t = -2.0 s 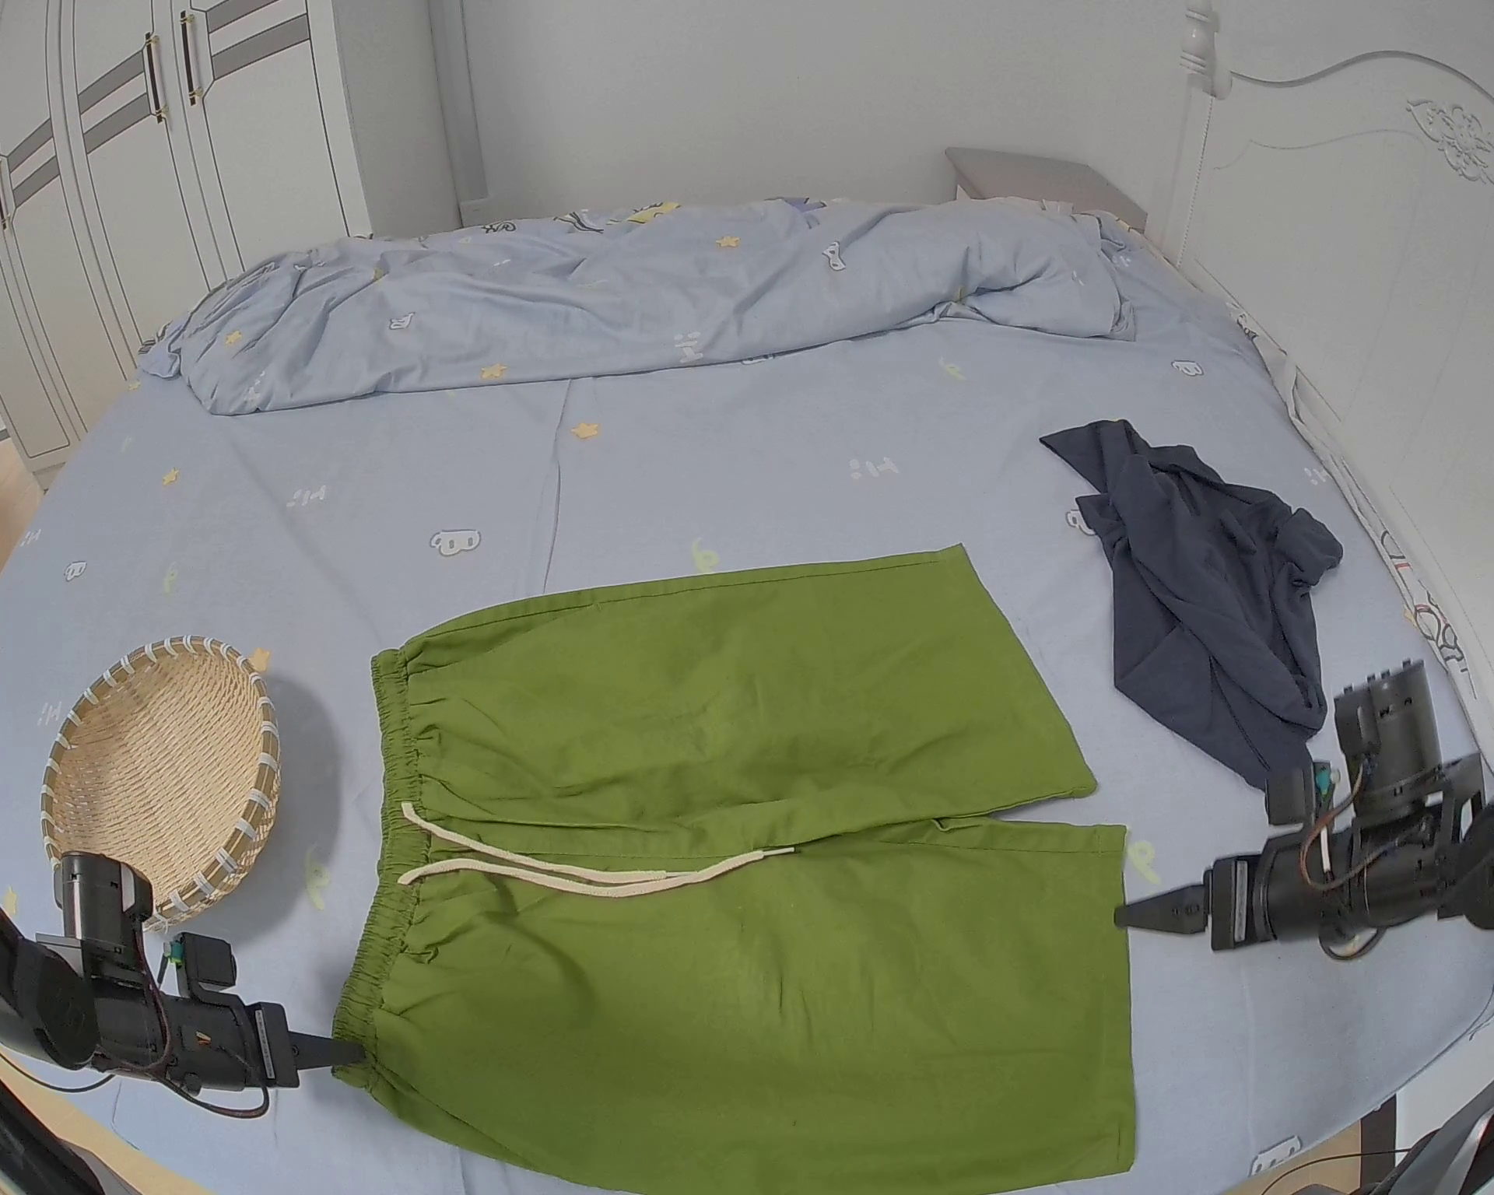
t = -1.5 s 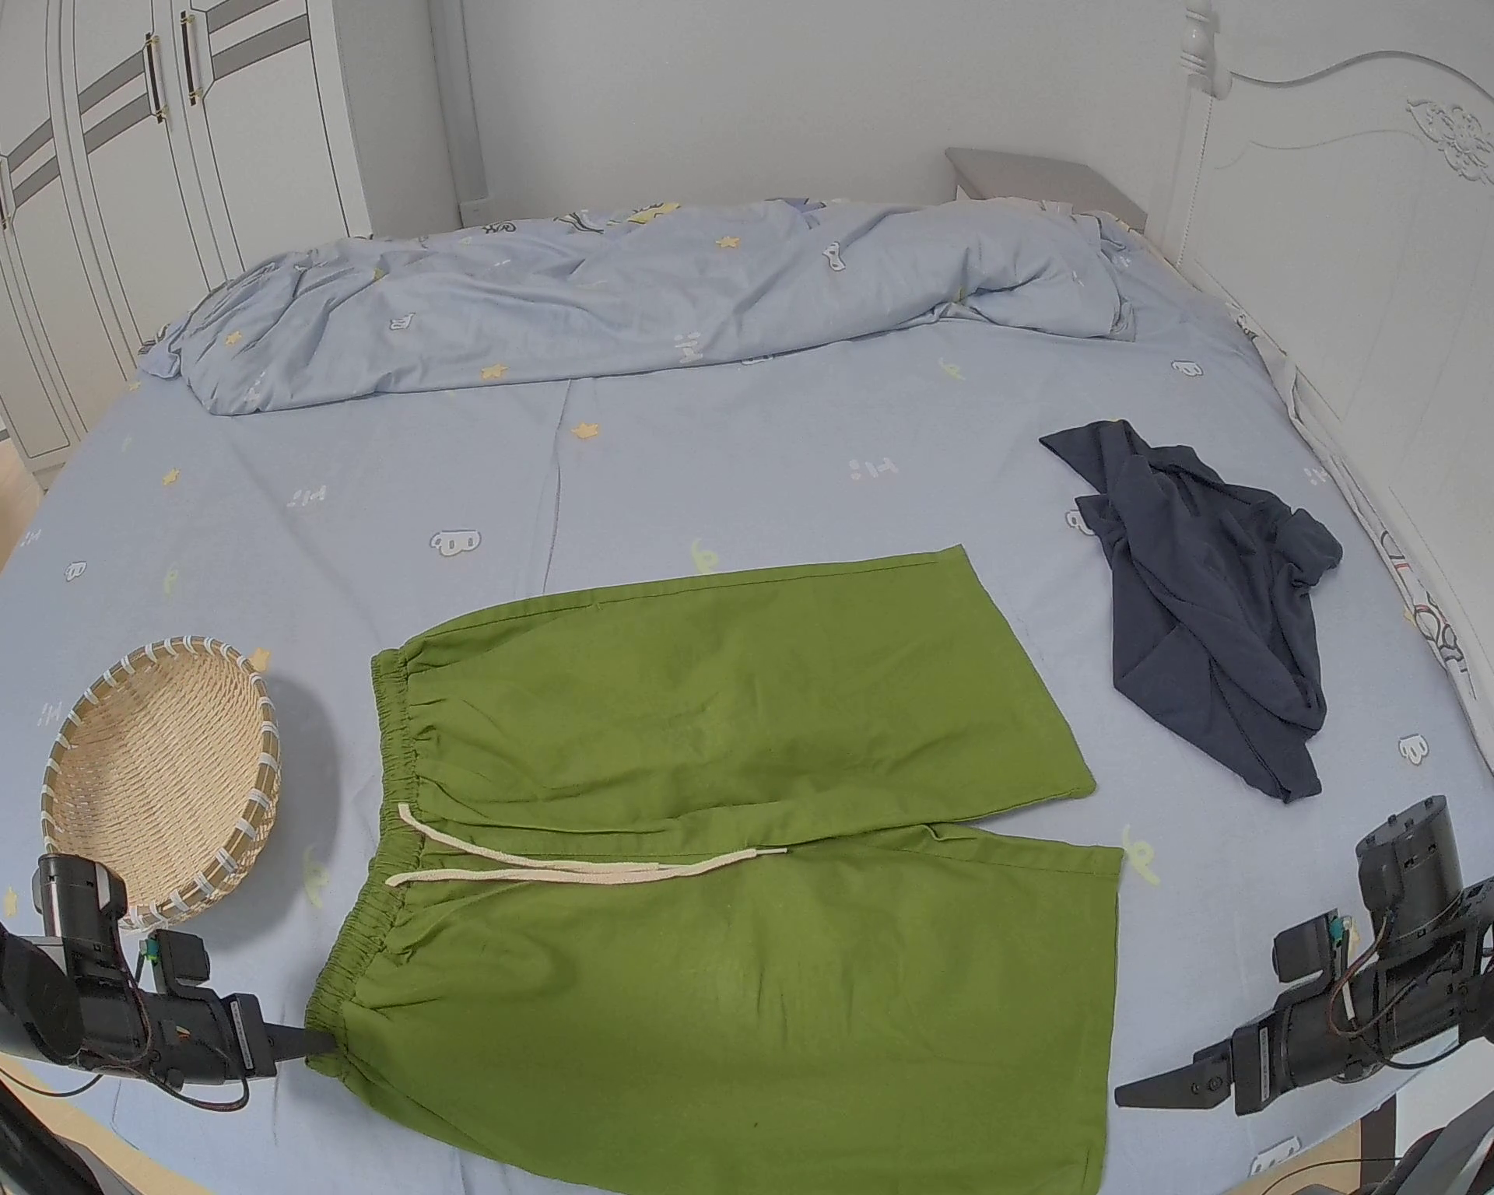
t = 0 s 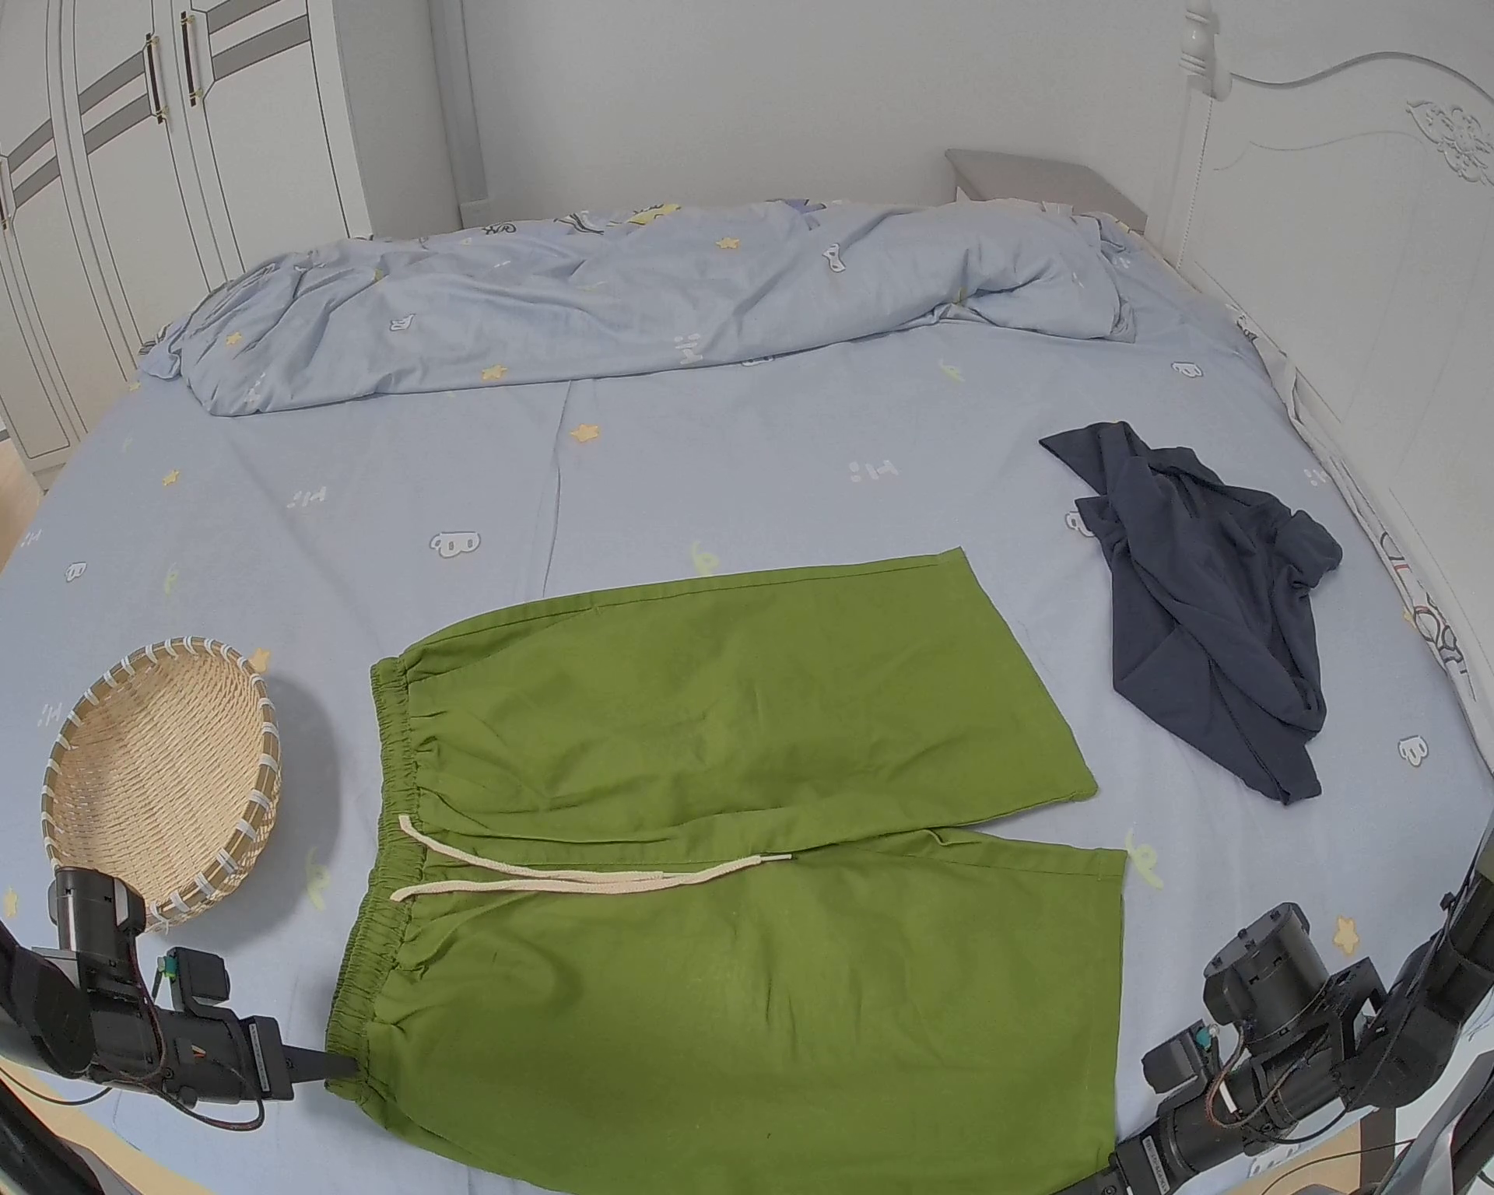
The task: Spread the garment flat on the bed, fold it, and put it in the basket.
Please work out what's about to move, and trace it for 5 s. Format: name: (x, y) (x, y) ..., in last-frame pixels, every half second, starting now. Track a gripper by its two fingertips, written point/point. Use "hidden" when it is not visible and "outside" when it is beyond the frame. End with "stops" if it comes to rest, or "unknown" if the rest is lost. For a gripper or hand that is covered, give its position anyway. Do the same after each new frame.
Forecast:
green shorts: (738, 894) (739, 895) (741, 895) (742, 896) (726, 810) (717, 747) (718, 720) (719, 692) stops
robot's left gripper: (347, 1062)/(353, 1062) (347, 1062)/(353, 1061) (346, 1062)/(352, 1061) (344, 1060)/(350, 1060) (315, 946)/(321, 944) (278, 717)/(285, 712) (315, 632)/(321, 626) (337, 665)/(344, 659) (368, 717)/(375, 713) (348, 713)/(355, 708) (347, 702)/(353, 697)
robot's right gripper: outside/(1097, 1166) outside/(1079, 1167) outside outside/(1088, 1193) (1065, 1036)/(1072, 1032) (1051, 634)/(1059, 634) (1030, 511)/(1038, 512) (1034, 564)/(1043, 565) (1050, 620)/(1058, 621) (1054, 612)/(1062, 614) (1027, 606)/(1035, 607)

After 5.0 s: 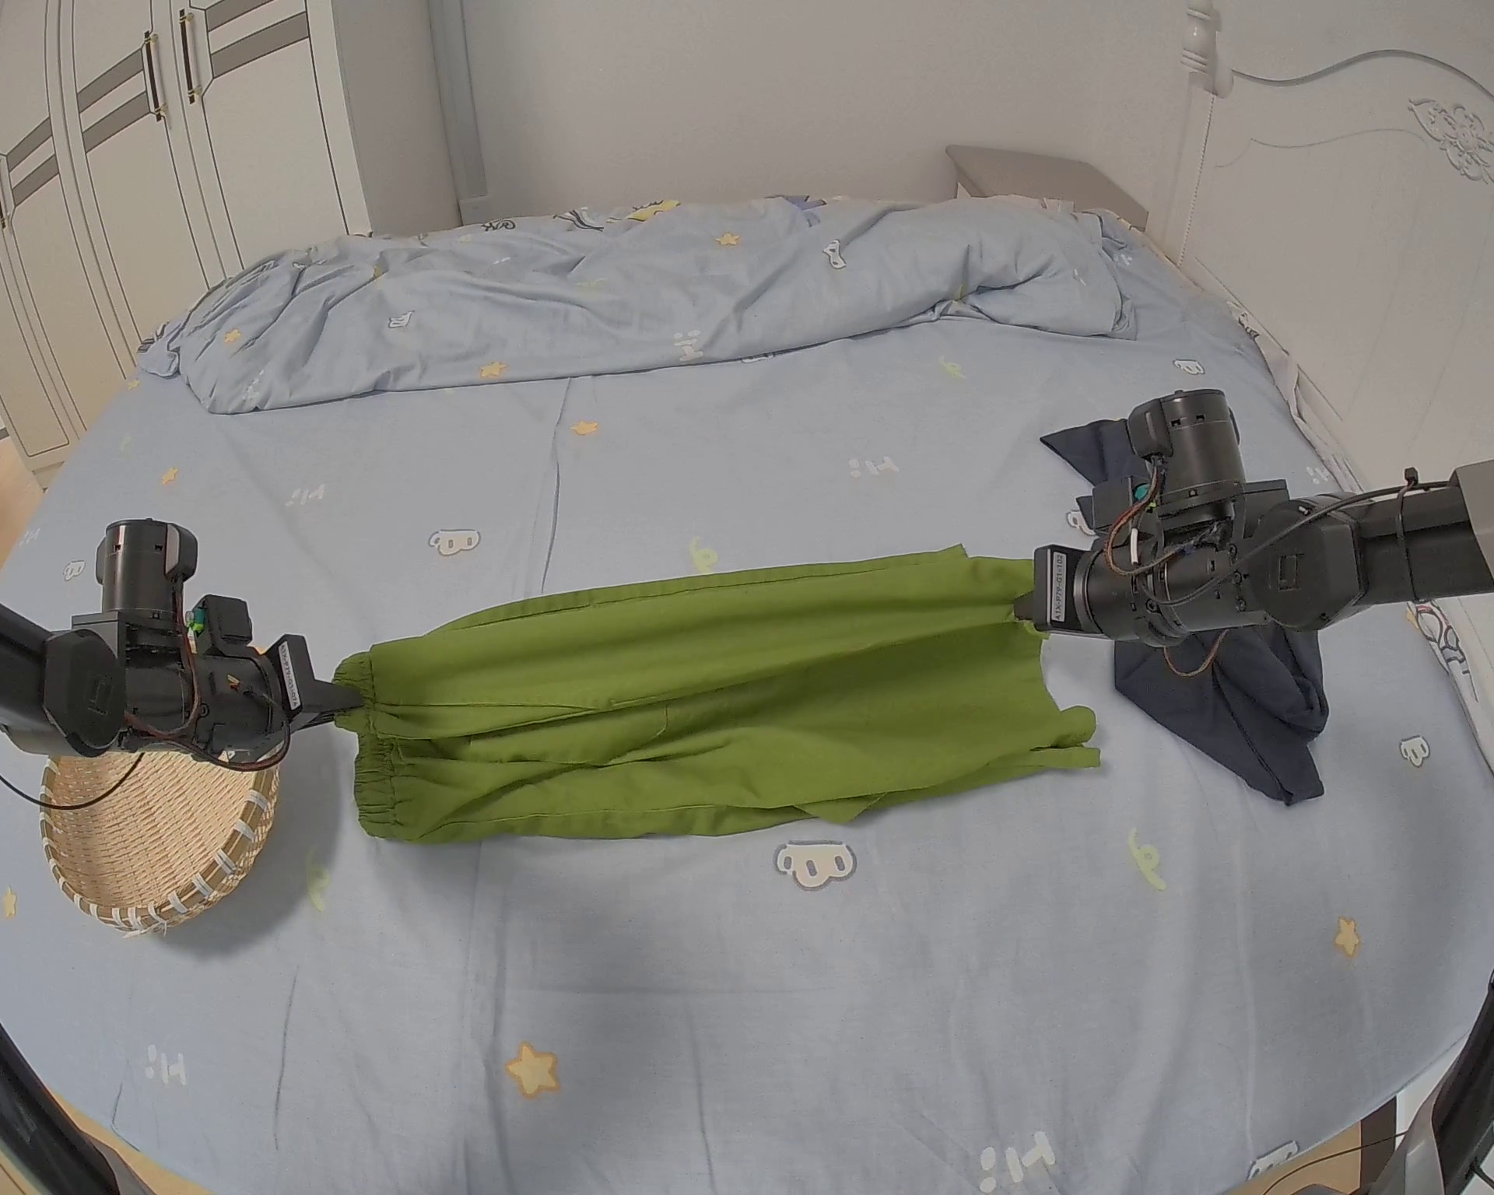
robot's left gripper: (347, 702)/(353, 697) (330, 720)/(402, 672) (380, 714)/(458, 661) (425, 627)/(493, 563) (425, 630)/(488, 564) (438, 600)/(503, 532) (464, 676)/(532, 610) (450, 781)/(525, 722) (402, 759)/(471, 692) (332, 768)/(387, 725) (373, 785)/(433, 751)
robot's right gripper: (1027, 606)/(1035, 607) (969, 612)/(1064, 624) (970, 621)/(1067, 635) (987, 613)/(1083, 634) (969, 640)/(1068, 660) (862, 707)/(961, 714) (856, 775)/(955, 778) (889, 768)/(987, 774) (921, 729)/(1017, 741) (1039, 550)/(1098, 613) (1055, 543)/(1111, 609)

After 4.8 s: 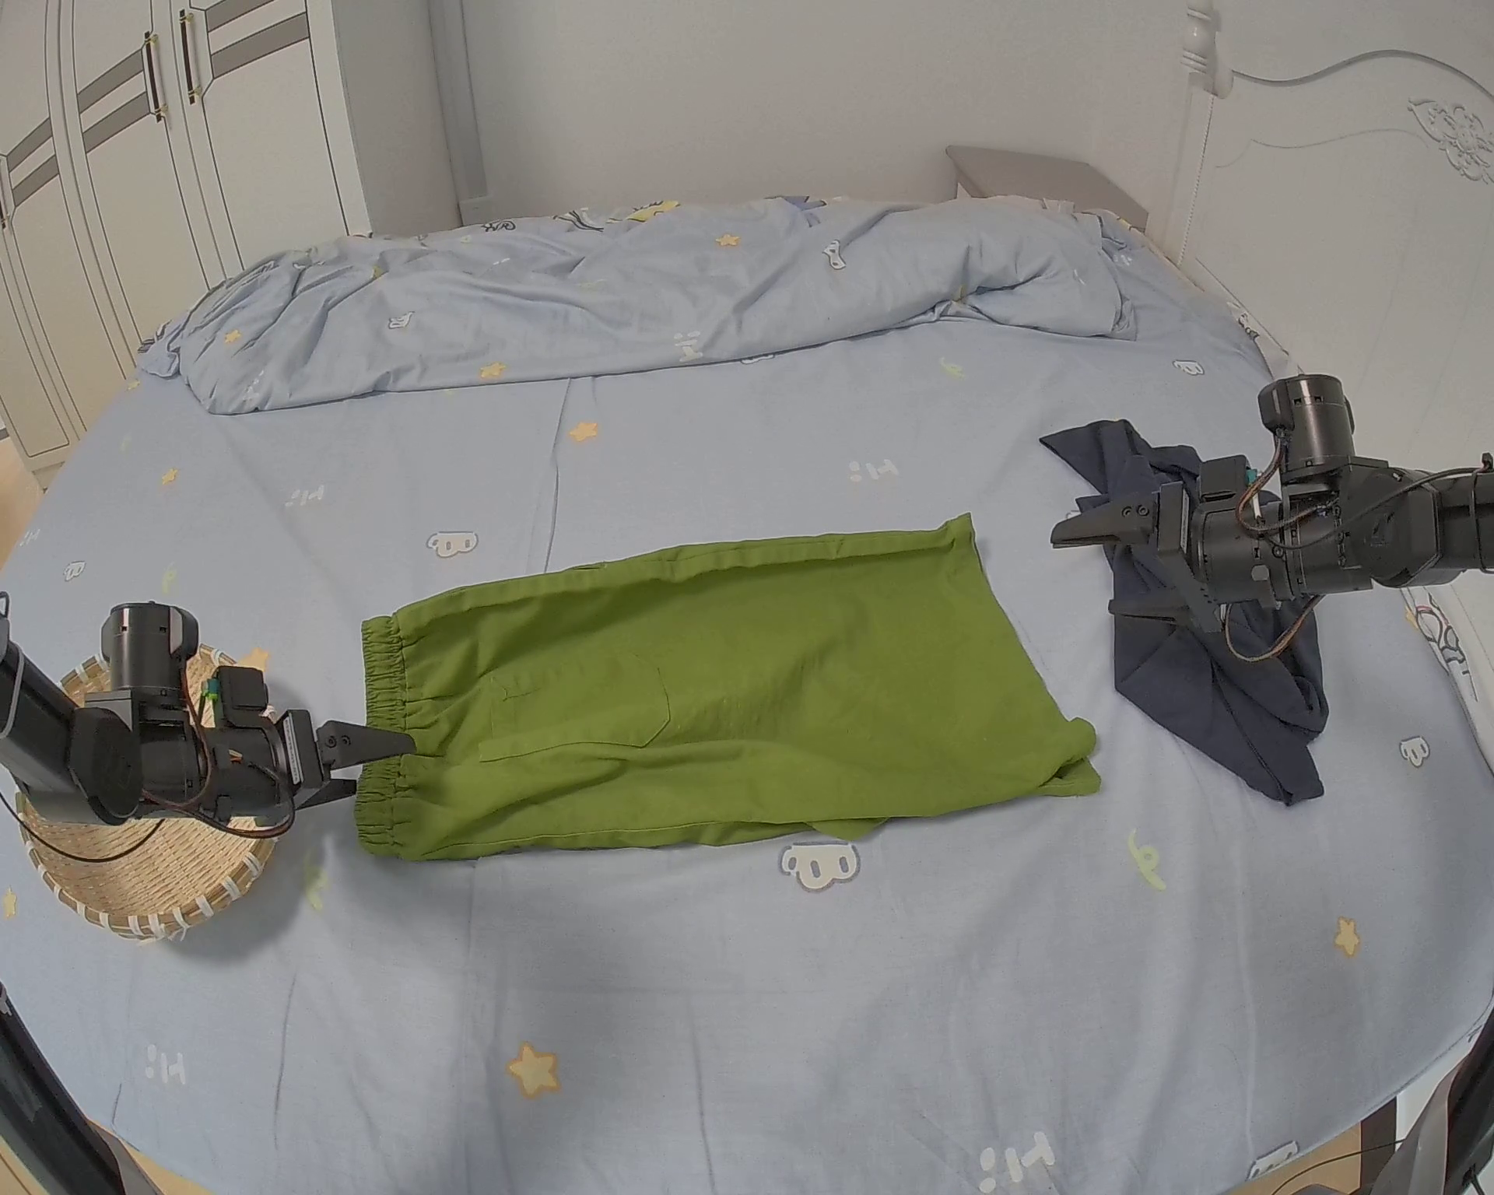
green shorts: (717, 693) (717, 693) (715, 693) (710, 693) (706, 694) (705, 695) (703, 695) (705, 695) (698, 763) (704, 847) (710, 930)
woven basket: (149, 791) (142, 809) stops
robot's left gripper: (354, 779)/(409, 743) (385, 790)/(446, 758) (394, 779)/(451, 741) (413, 766)/(422, 760) (394, 753)/(403, 747) (393, 750)/(403, 744) (395, 752)/(404, 745) (392, 751)/(401, 745) (360, 795)/(370, 789) (333, 936)/(343, 932) (332, 963)/(342, 960)
robot's right gripper: (1056, 540)/(1111, 606) (1054, 545)/(1109, 612) (1054, 546)/(1109, 612) (1055, 552)/(1110, 617) (1033, 675)/(1096, 725) (1000, 726)/(1065, 770) (1006, 723)/(1056, 759) (1040, 745)/(1047, 750) (1083, 808)/(1091, 812) (1127, 1001)/(1135, 1002) (1130, 1039)/(1137, 1039)

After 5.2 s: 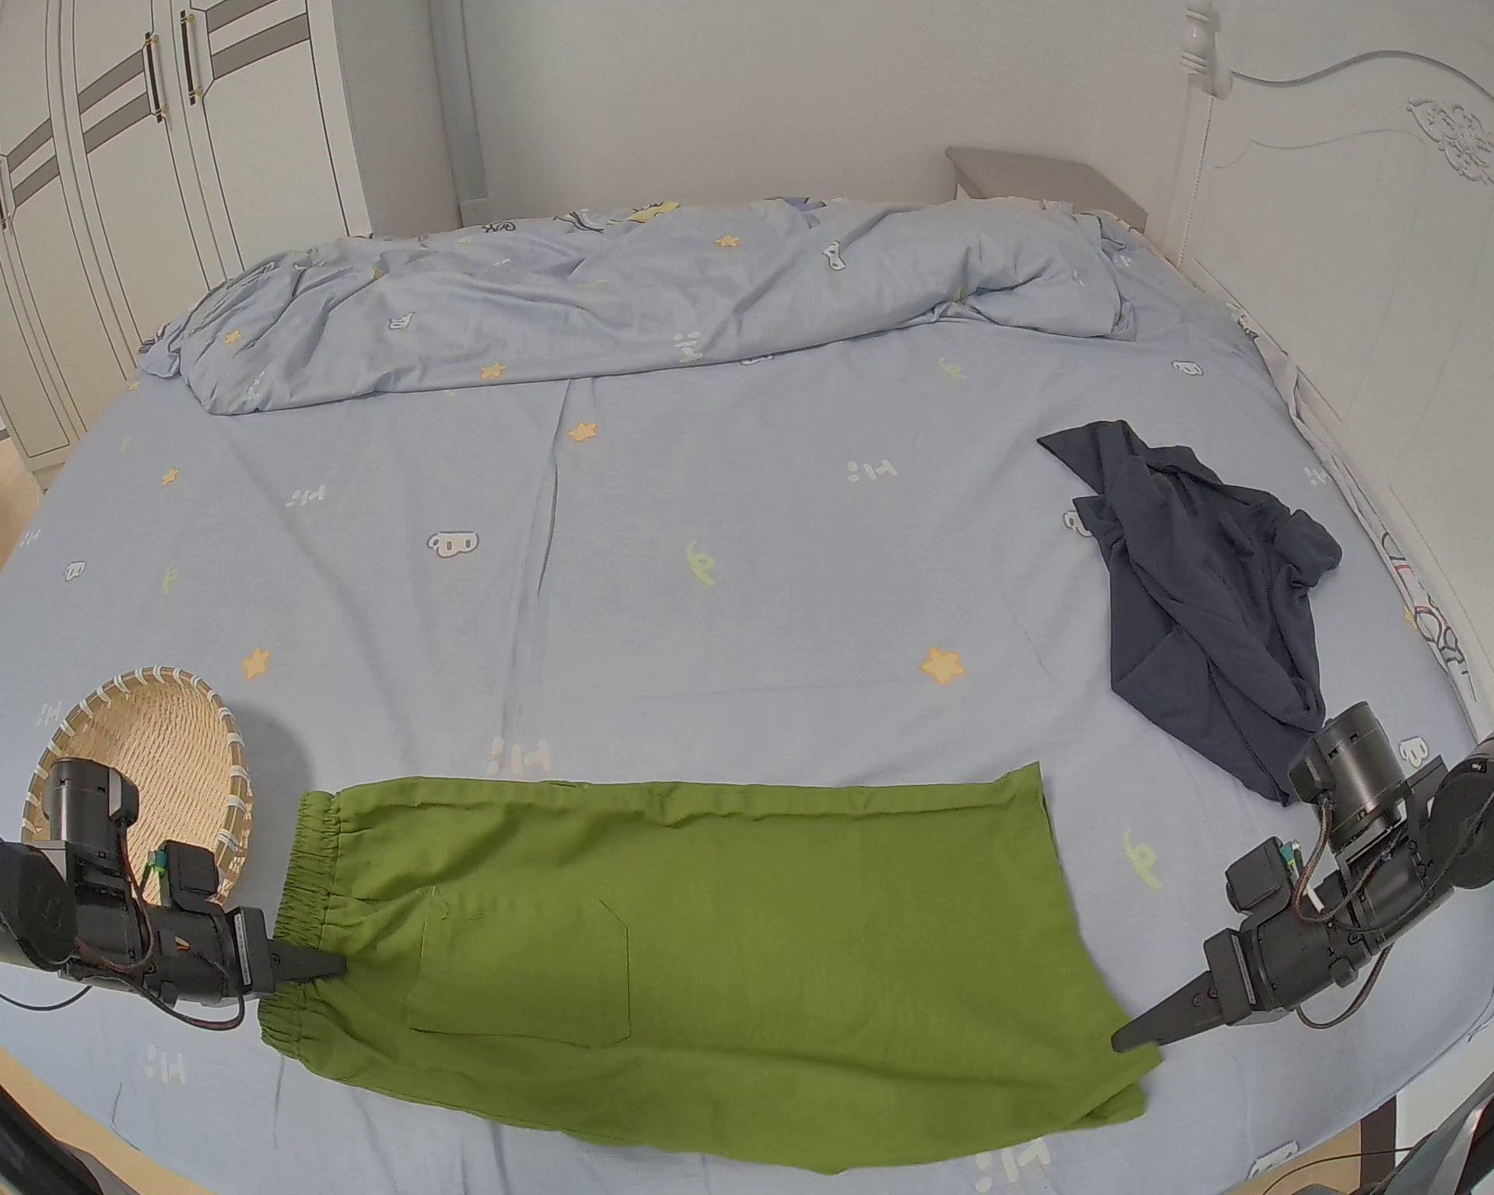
green shorts: (712, 964) (695, 960) (674, 955) (637, 944) (637, 941) (731, 952) (810, 964) (831, 977) stops
robot's left gripper: (331, 963)/(342, 960) (323, 950)/(334, 949) (289, 921)/(300, 922) (258, 885)/(269, 884) (283, 857)/(297, 858) (488, 867)/(510, 872) (765, 908)/(795, 916) (868, 917)/(901, 923) (867, 870)/(1046, 861) (681, 877)/(803, 841) (608, 926)/(696, 908)
robot's right gripper: (1119, 1044)/(1140, 1042) (1107, 935)/(1177, 940) (1138, 775)/(1204, 805) (1144, 768)/(1209, 798) (1145, 768)/(1210, 797) (1146, 769)/(1212, 799) (1144, 774)/(1210, 804) (1140, 785)/(1212, 811) (1140, 785)/(1212, 810) (1148, 773)/(1218, 799) (1168, 750)/(1235, 776)

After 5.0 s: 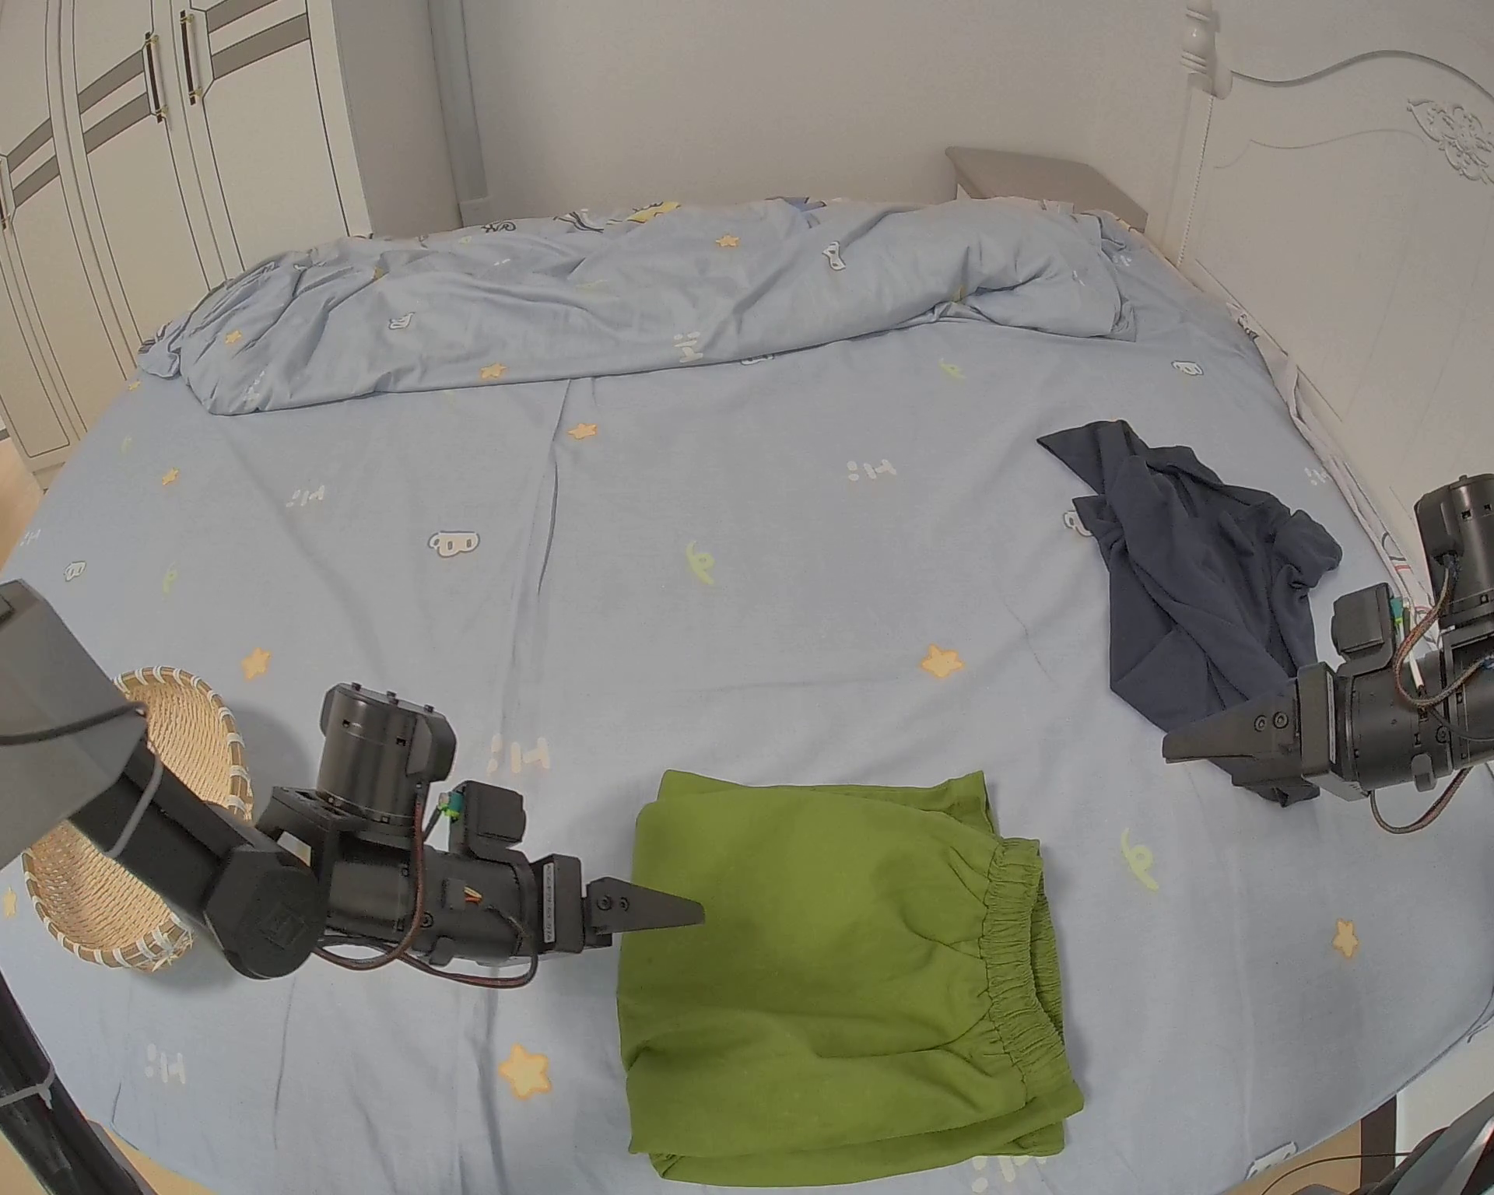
green shorts: (840, 980) (847, 978) (853, 976) (767, 946) (684, 932) (675, 941) (685, 956) (667, 953) (532, 924) (415, 752) (385, 719)
woven basket: (135, 817) (135, 817) (135, 817) (137, 818) (140, 821) (205, 838) (285, 858) (340, 871) stops
robot's left gripper: (608, 926)/(696, 908) (695, 960)/(787, 947) (768, 962)/(781, 960) (657, 906)/(669, 902) (591, 893)/(603, 889) (606, 909)/(618, 905) (614, 921)/(627, 918) (605, 935)/(622, 938) (499, 915)/(515, 929) (354, 710)/(368, 723) (306, 657)/(319, 666)
robot's right gripper: (1168, 750)/(1235, 776) (1176, 742)/(1242, 768) (1175, 744)/(1241, 770) (1178, 738)/(1243, 764) (1156, 773)/(1222, 790) (1154, 776)/(1221, 793) (1155, 784)/(1222, 800) (1155, 784)/(1223, 800) (1158, 781)/(1225, 798) (1158, 796)/(1227, 811) (1157, 799)/(1226, 813)

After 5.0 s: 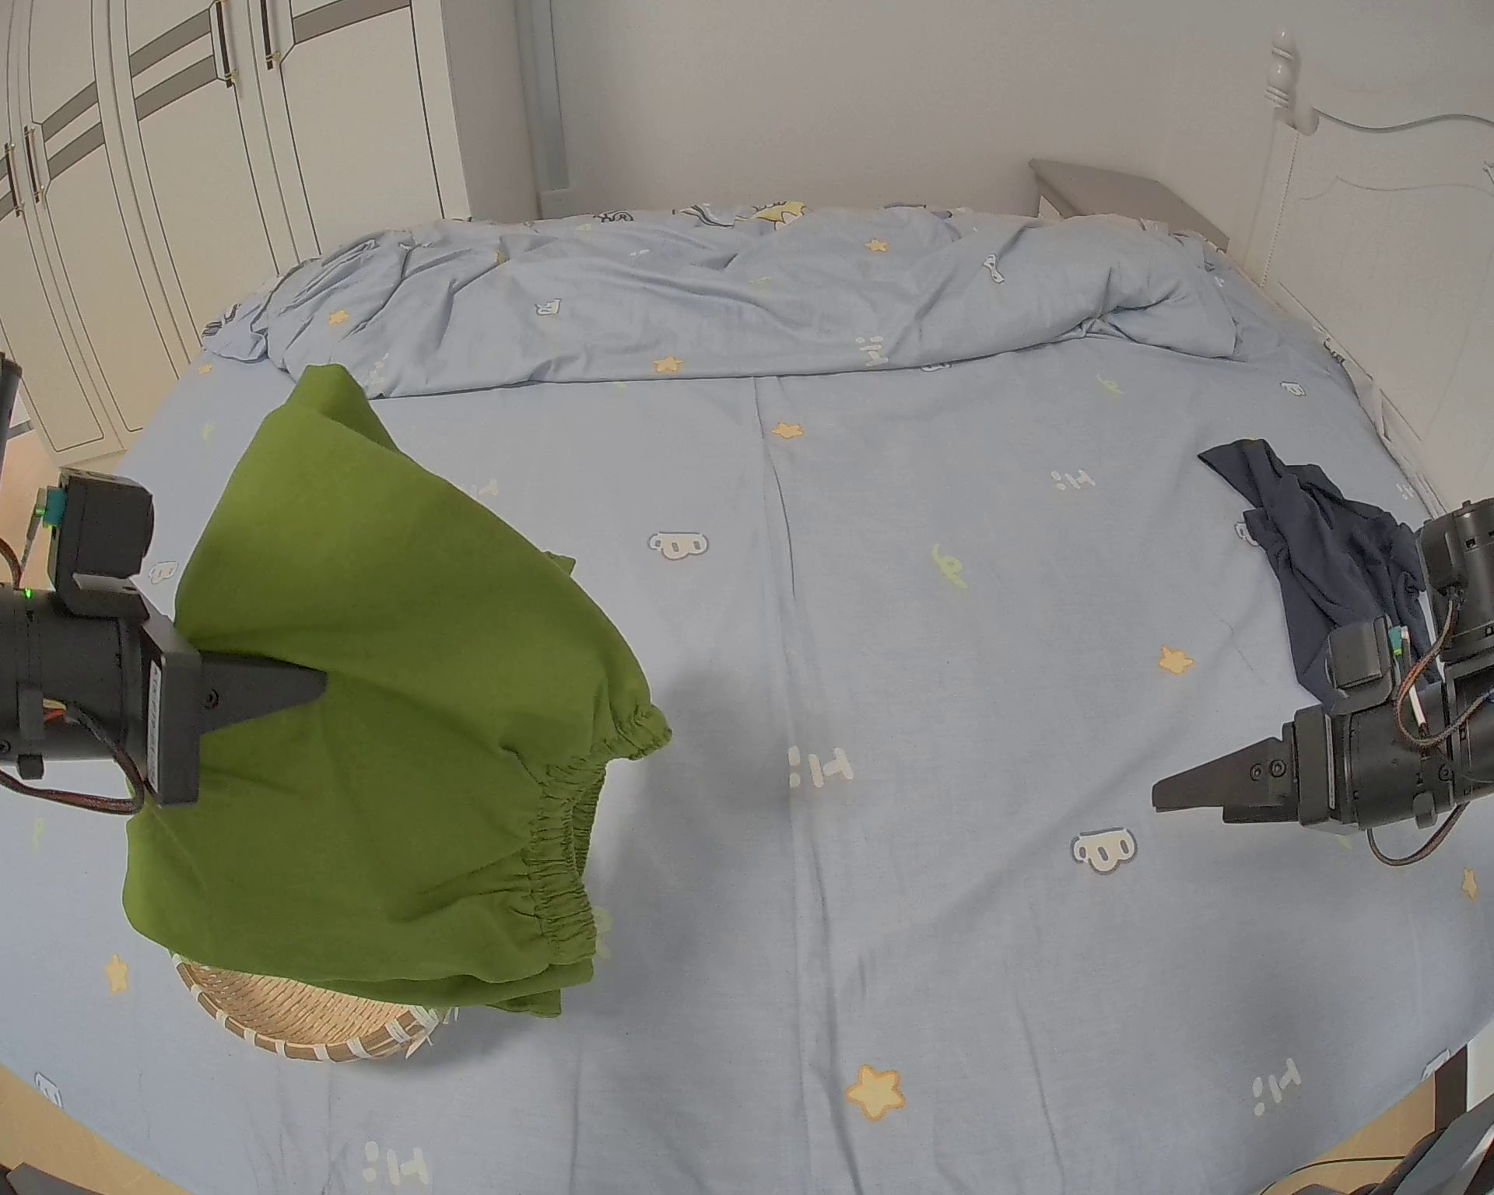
green shorts: (385, 719) (351, 738) (348, 794) (332, 815) stops
robot's left gripper: (306, 657)/(319, 666) (251, 643)/(262, 646) (250, 738)/(260, 737) (265, 813)/(275, 812) (218, 795)/(298, 789) (139, 723)/(228, 732) (39, 836)/(126, 923) (82, 1037)/(190, 1140) (129, 1094)/(245, 1193) (74, 1016)/(192, 1106) (67, 1000)/(175, 1062)
robot's right gripper: (1157, 799)/(1226, 813) (1156, 806)/(1224, 818) (1154, 818)/(1224, 825) (1142, 840)/(1216, 839) (1142, 841)/(1216, 839) (1168, 854)/(1239, 850) (1391, 961)/(1445, 904) (1439, 1108)/outside (1427, 1154)/outside (1442, 1053)/outside (1424, 961)/outside

